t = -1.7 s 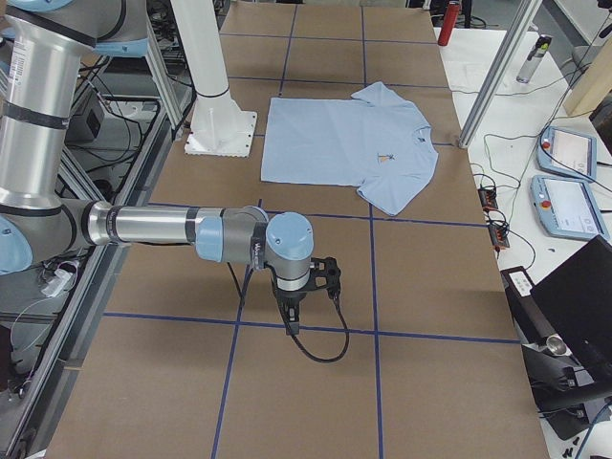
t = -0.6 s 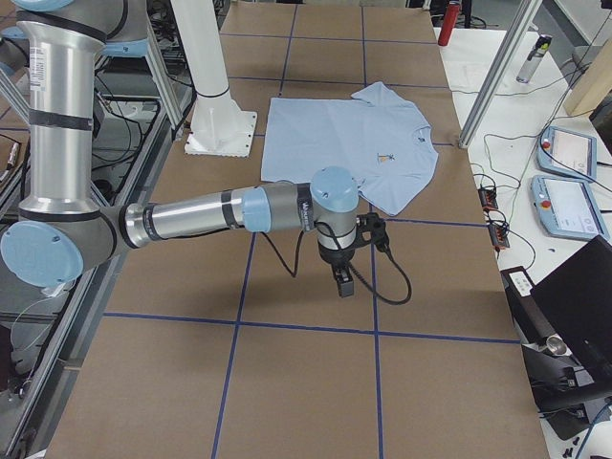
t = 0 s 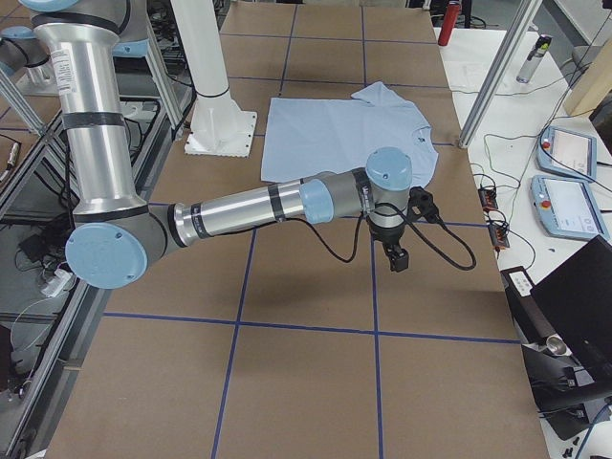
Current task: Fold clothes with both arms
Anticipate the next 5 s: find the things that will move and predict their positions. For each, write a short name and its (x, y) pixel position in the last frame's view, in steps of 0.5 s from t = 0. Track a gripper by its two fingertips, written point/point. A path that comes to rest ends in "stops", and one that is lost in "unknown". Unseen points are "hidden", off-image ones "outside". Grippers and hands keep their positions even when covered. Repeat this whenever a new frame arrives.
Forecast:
robot's right gripper: (377, 240)/(394, 268) (398, 219)/(412, 246) (400, 201)/(406, 220) (393, 203)/(397, 216) (394, 207)/(398, 219) (393, 211)/(396, 220) (396, 209)/(396, 209) (398, 182)/(398, 182) (392, 157)/(392, 157) (387, 154)/(387, 155) (391, 137)/(392, 147)

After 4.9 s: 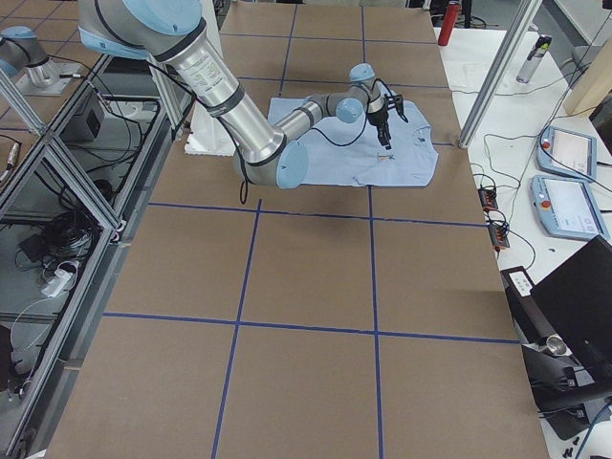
robot's left gripper: outside outside/(368, 0) (383, 22)/(380, 28) (385, 59)/(385, 64) (383, 77)/(383, 81) (381, 81)/(381, 86) (380, 83)/(380, 86) (380, 84)/(380, 85) (383, 83)/(383, 84) (377, 97)/(377, 98) (382, 109)/(382, 109)
robot's right gripper: (389, 140)/(389, 149) (405, 134)/(410, 151) (425, 167)/(438, 189) (424, 194)/(439, 219) (422, 199)/(437, 224) stops

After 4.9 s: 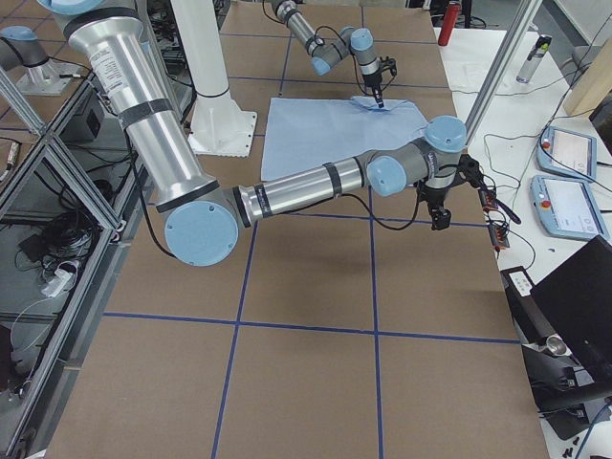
robot's left gripper: (381, 107)/(381, 108) (384, 112)/(384, 112) (379, 103)/(379, 109) (364, 87)/(363, 95) (332, 85)/(331, 90) (297, 85)/(297, 91) (273, 96)/(274, 101) (271, 99)/(271, 103) stops
robot's right gripper: (421, 202)/(435, 227) (420, 202)/(434, 227) (408, 187)/(418, 211) (361, 151)/(362, 172) (305, 141)/(300, 161) (275, 150)/(268, 171) stops

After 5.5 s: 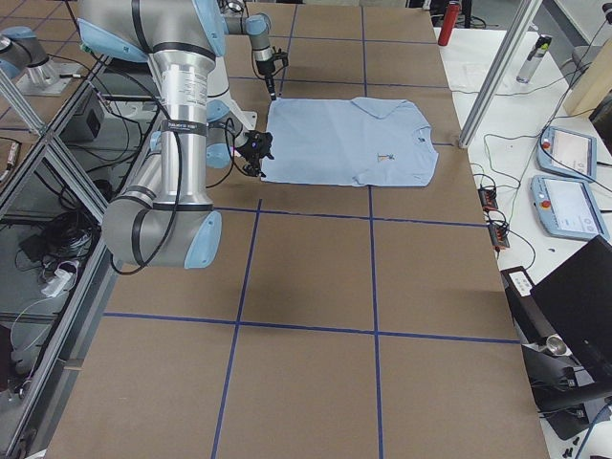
light blue t-shirt: (348, 142) (348, 142) (348, 142) (348, 142) (349, 142) (349, 142) (342, 137) (332, 131) (342, 134) (352, 138) (356, 140)
robot's left gripper: (274, 101)/(274, 101) (275, 101)/(275, 101) (275, 101)/(275, 101) (275, 101)/(275, 101) (275, 101)/(275, 101) (276, 100)/(276, 100) (269, 74)/(269, 74) (273, 45)/(273, 45) (306, 41)/(306, 41) (336, 46)/(336, 46) (358, 66)/(358, 66)
robot's right gripper: (272, 159)/(265, 176) (267, 164)/(259, 178) (265, 169)/(257, 182) (265, 173)/(258, 184) (264, 178)/(264, 179) (267, 175)/(266, 175) (262, 146)/(261, 146) (262, 123)/(261, 124) (294, 113)/(293, 113) (333, 119)/(332, 119) (367, 136)/(367, 137)

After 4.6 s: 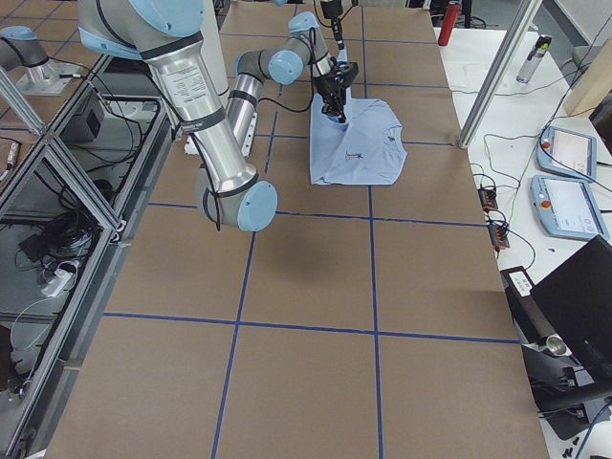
robot's left gripper: (340, 49)/(340, 49) (363, 72)/(363, 72) (375, 89)/(375, 89) (379, 90)/(379, 90) (380, 90)/(380, 90) (378, 84)/(378, 92) (346, 82)/(344, 90) (328, 92)/(327, 99) (325, 96)/(325, 101) (323, 98)/(323, 102) (322, 101)/(322, 102)
robot's right gripper: (341, 121)/(341, 122) (373, 141)/(373, 142) (385, 163)/(385, 163) (389, 169)/(389, 170) (389, 171)/(389, 171) (391, 162)/(389, 172) (389, 157)/(388, 175) stops

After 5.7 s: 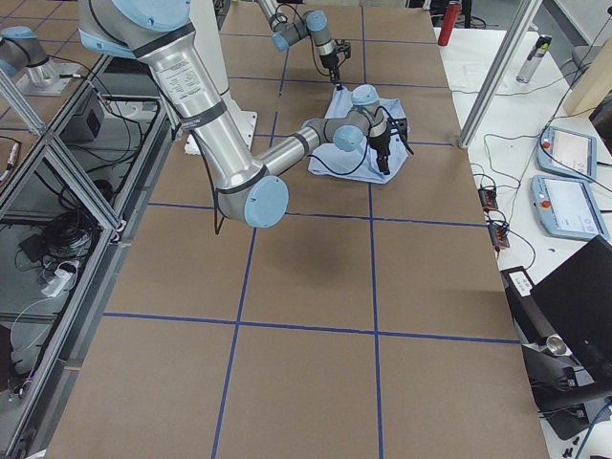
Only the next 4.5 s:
light blue t-shirt: (361, 137) (375, 122) (381, 118) (386, 116) stops
robot's left gripper: (339, 91)/(339, 91) (377, 77)/(377, 77) (403, 77)/(403, 78) (406, 69)/(405, 74) (399, 62)/(396, 72) stops
robot's right gripper: (388, 156)/(387, 174) (388, 156)/(387, 174) (387, 155)/(387, 173) (385, 145)/(383, 163) (381, 134)/(379, 148) (376, 138)/(375, 146) (371, 143)/(369, 151) (369, 146)/(368, 154) (369, 147)/(369, 150) (369, 149)/(369, 149)

